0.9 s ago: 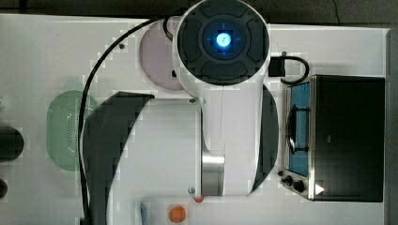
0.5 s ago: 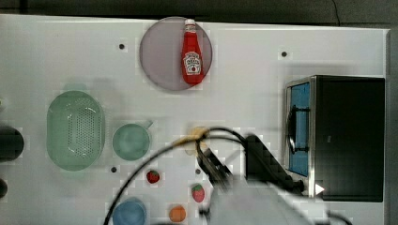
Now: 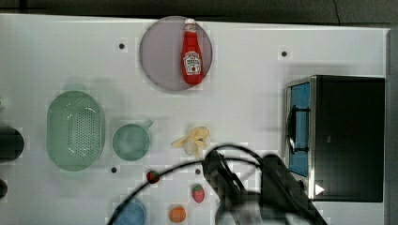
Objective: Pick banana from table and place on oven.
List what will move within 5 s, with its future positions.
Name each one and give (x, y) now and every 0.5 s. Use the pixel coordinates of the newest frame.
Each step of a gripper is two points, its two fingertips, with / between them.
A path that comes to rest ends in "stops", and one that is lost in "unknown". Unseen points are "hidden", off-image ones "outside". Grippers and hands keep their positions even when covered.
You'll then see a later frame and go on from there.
peeled toy banana: (193, 140) (193, 140) (193, 140) hidden hidden hidden (197, 123) (217, 114) (269, 111) (335, 121) (366, 131)
gripper: (249, 207)/(219, 165) (221, 158)/(199, 130) (216, 144)/(197, 121) (212, 143)/(194, 123) (198, 156)/(184, 142) (194, 142)/(188, 136) (192, 128)/(184, 120) (211, 135)/(201, 123) (262, 132)/(251, 117) (339, 145)/(330, 133) (375, 156)/(364, 148)

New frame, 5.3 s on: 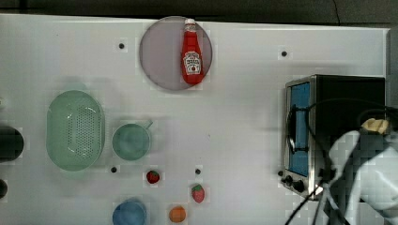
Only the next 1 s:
peeled toy banana: (365, 133) (359, 133) (354, 133)
gripper: (374, 157)/(357, 146) (374, 151)/(342, 135) (386, 143)/(350, 126)

